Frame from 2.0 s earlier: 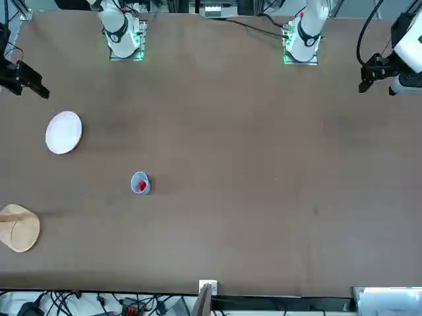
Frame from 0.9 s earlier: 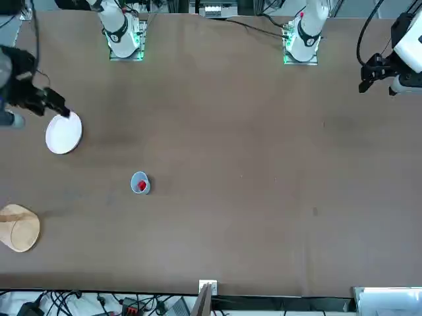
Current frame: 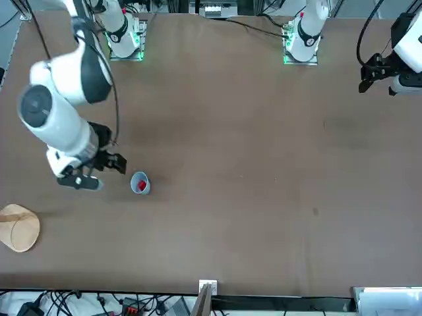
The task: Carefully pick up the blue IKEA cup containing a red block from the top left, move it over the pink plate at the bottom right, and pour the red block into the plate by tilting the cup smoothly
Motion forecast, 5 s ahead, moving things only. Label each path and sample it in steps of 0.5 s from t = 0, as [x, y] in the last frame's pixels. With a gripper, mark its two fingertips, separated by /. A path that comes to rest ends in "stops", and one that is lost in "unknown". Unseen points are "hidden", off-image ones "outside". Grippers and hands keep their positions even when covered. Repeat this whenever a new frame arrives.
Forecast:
left gripper: [124, 174]/[126, 163] [129, 178]/[132, 168] [132, 181]/[134, 171] [138, 184]/[141, 174] [144, 185]/[147, 176] [148, 185]/[151, 175] [152, 184]/[154, 175] [153, 183]/[158, 178] [151, 183]/[158, 181] [150, 183]/[155, 182] [149, 183]/[152, 183]

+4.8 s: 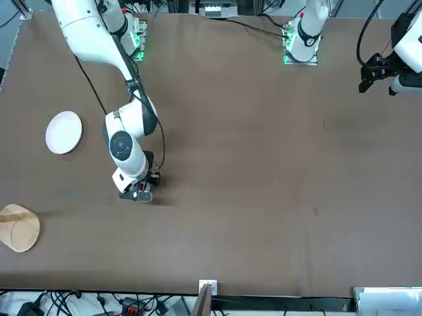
blue plastic cup: [140, 183] [140, 183] [139, 184] [134, 182] [115, 177] [89, 166] [75, 153] [70, 141] [65, 134] [63, 128] [66, 121]
red block: [140, 185] [139, 185] [138, 186] [138, 186] hidden [89, 166] [74, 152] [72, 145] hidden hidden hidden
left gripper: [150, 183]/[153, 183] [149, 184]/[152, 184] [148, 184]/[151, 184] [142, 182]/[146, 182] [124, 175]/[128, 175] [98, 164]/[101, 164] [82, 150]/[85, 150] [76, 138]/[79, 137] [71, 131]/[74, 130] [69, 126]/[72, 124] [71, 120]/[73, 118]

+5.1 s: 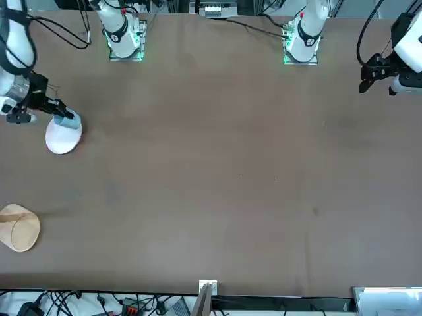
blue plastic cup: [67, 119] [66, 115] [65, 111] [66, 110] [66, 110] [65, 111] [65, 111] [65, 108] stops
left gripper: [72, 118]/[73, 116] [67, 114]/[68, 112] [63, 111]/[64, 109] [63, 108]/[63, 106] [62, 108]/[62, 105] [59, 109]/[59, 106] [59, 108]/[59, 106] [57, 105]/[57, 103] [55, 103]/[55, 101] stops

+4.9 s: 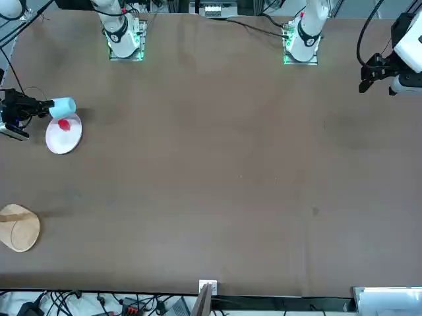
blue plastic cup: [62, 108] [61, 109] [60, 123] [59, 136] [59, 147] [73, 157] [88, 163] [107, 164] [117, 164] [120, 163] [123, 162]
red block: [64, 124] [56, 129] hidden hidden [56, 129] hidden hidden hidden hidden [56, 129] [56, 129]
left gripper: [54, 105]/[53, 103] [53, 106]/[52, 103] [55, 119]/[54, 117] [58, 130]/[58, 128] [63, 141]/[64, 139] [78, 153]/[79, 151] [95, 164]/[96, 161] [114, 170]/[115, 167] [123, 173]/[125, 170] [125, 174]/[128, 171] [127, 173]/[130, 171]

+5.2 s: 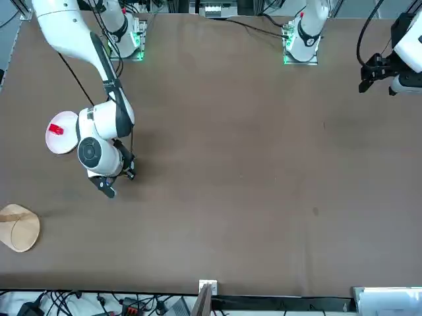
left gripper: [129, 173]/[131, 171] [129, 174]/[131, 172] [129, 173]/[131, 171] [128, 173]/[131, 171] [131, 179]/[131, 168] [132, 182]/[132, 171] [132, 184]/[133, 173] [129, 184]/[131, 175] [121, 184]/[123, 174] [103, 185]/[105, 175] [73, 171]/[75, 162]

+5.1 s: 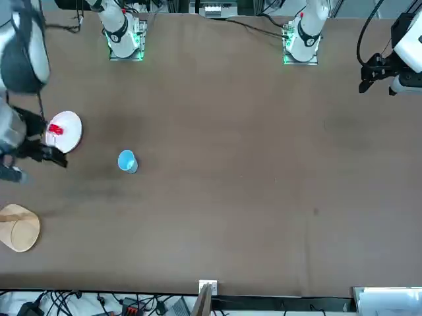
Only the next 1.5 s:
left gripper: [65, 168]/[67, 159] [59, 143]/[62, 136] [56, 127]/[59, 120] [50, 124]/[54, 118]

